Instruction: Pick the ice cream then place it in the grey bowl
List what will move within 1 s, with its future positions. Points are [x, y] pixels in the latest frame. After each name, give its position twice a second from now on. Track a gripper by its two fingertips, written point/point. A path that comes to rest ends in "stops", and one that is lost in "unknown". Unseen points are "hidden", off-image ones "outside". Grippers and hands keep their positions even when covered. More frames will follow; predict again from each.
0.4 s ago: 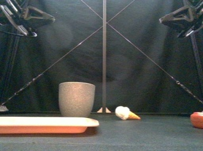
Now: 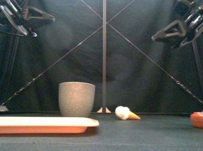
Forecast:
right gripper: [152, 38]/[154, 39] [132, 73]/[134, 74] [129, 98]/[133, 100]

